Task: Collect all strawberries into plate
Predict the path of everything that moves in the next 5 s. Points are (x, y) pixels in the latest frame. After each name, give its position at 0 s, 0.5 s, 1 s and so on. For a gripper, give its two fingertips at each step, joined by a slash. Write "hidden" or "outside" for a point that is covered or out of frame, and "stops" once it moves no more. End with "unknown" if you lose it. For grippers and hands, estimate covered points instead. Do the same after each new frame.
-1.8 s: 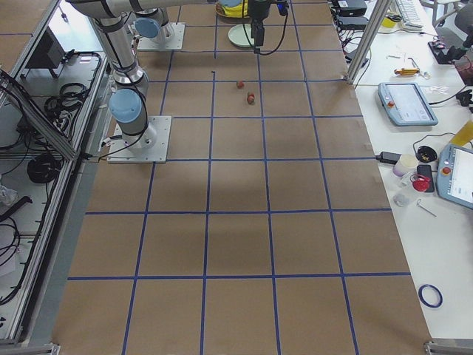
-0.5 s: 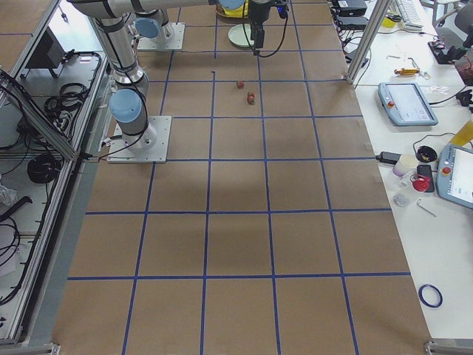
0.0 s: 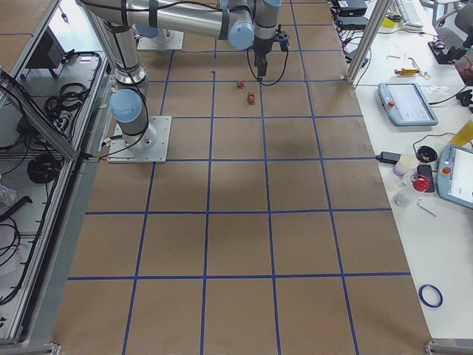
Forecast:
red strawberry: (251, 100) (251, 100) (251, 100) (251, 100) (251, 100) (251, 100) (251, 100) (251, 100) (252, 94) (257, 77) (255, 73)
robot's right gripper: (256, 67)/(259, 81) (255, 86)/(255, 101) (255, 89)/(251, 103) (259, 92)/(248, 104) (258, 91)/(245, 100) (257, 91)/(243, 100) (254, 96)/(245, 102) (253, 98)/(248, 102) (256, 96)/(251, 100) (257, 68)/(254, 73) (239, 61)/(237, 65)

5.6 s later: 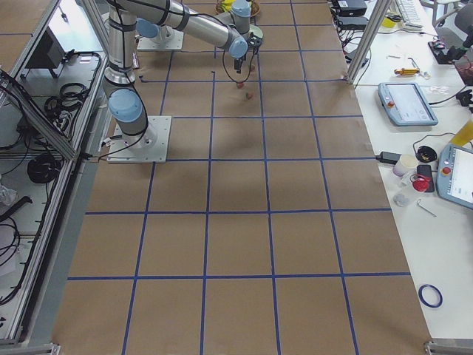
red strawberry: (249, 96) (248, 96) (247, 96) (246, 93) (245, 79) (242, 69) (238, 68) hidden hidden hidden (237, 68)
robot's right gripper: (243, 61)/(238, 73) (250, 75)/(245, 87) (248, 88)/(242, 98) (248, 95)/(245, 100) (252, 83)/(250, 87) (240, 64)/(238, 69) (237, 65)/(234, 74) (240, 71)/(236, 83) (242, 76)/(239, 87) (241, 84)/(239, 90) (243, 80)/(242, 84)

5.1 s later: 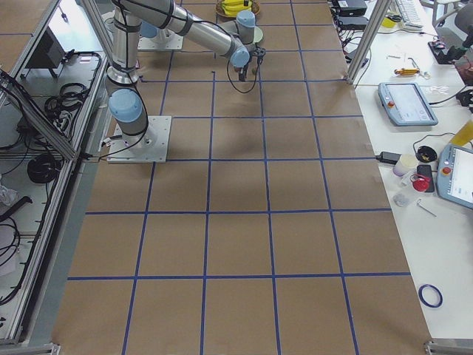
red strawberry: (242, 79) (238, 64) (237, 59) (240, 61) hidden hidden (240, 61) stops
robot's left gripper: outside/(245, 6) outside/(245, 4) outside/(244, 3) outside/(244, 3) outside/(244, 3) outside/(245, 2) outside outside/(246, 1) outside/(246, 4) (245, 4)/(246, 14) (242, 34)/(244, 45)
robot's right gripper: (243, 78)/(242, 82) (233, 58)/(232, 63) (240, 55)/(239, 60) (242, 51)/(240, 63) (242, 55)/(239, 67) (242, 66)/(238, 77) (243, 70)/(242, 80) (243, 47)/(243, 61) (255, 40)/(256, 55) (256, 45)/(257, 58) (256, 45)/(257, 59)

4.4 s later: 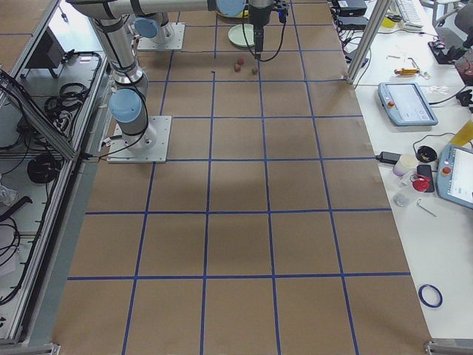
red strawberry: (237, 68) (237, 68) (237, 68) (237, 68) (237, 68) (237, 68) (237, 68) (237, 68) (237, 68) (237, 68) (241, 57)
red strawberry: (240, 61) (240, 61) (240, 61) (240, 59) (241, 50) (242, 41) (243, 35) (240, 41) hidden hidden hidden
robot's left gripper: (244, 0)/(245, 10) (242, 30)/(244, 41) (244, 46)/(246, 56) (243, 53)/(245, 62) (242, 59)/(243, 62) (245, 49)/(245, 53) (244, 32)/(244, 35) (244, 32)/(244, 40) (244, 47)/(245, 58) (239, 58)/(241, 69) (239, 64)/(240, 69)

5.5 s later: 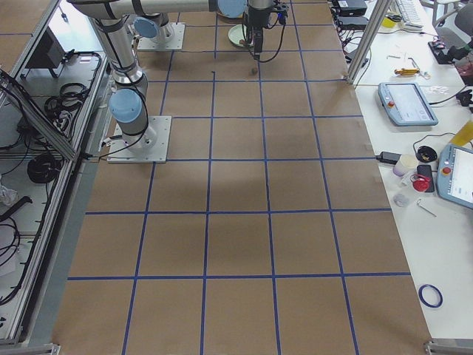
red strawberry: (254, 71) (254, 71) (254, 71) (254, 71) (254, 71) (257, 65) (255, 56) (252, 46) (251, 38) stops
red strawberry: (246, 44) (241, 35) (239, 34) stops
robot's left gripper: (247, 43)/(247, 47) (243, 33)/(242, 37) (247, 35)/(248, 45) (253, 52)/(257, 61) (255, 63)/(260, 72) (258, 65)/(259, 68) (259, 40)/(260, 43) (247, 30)/(247, 34) (251, 25)/(251, 35) (255, 9)/(256, 20) outside/(256, 3)

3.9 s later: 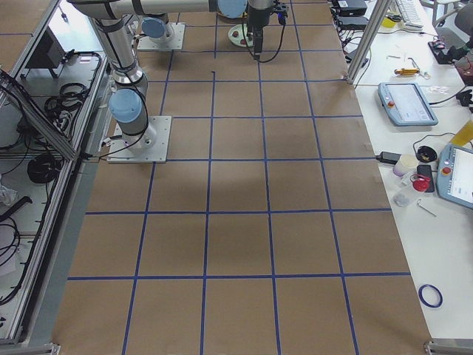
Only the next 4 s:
robot's left gripper: (248, 28)/(249, 35) (255, 16)/(256, 26) outside/(256, 5) outside stops

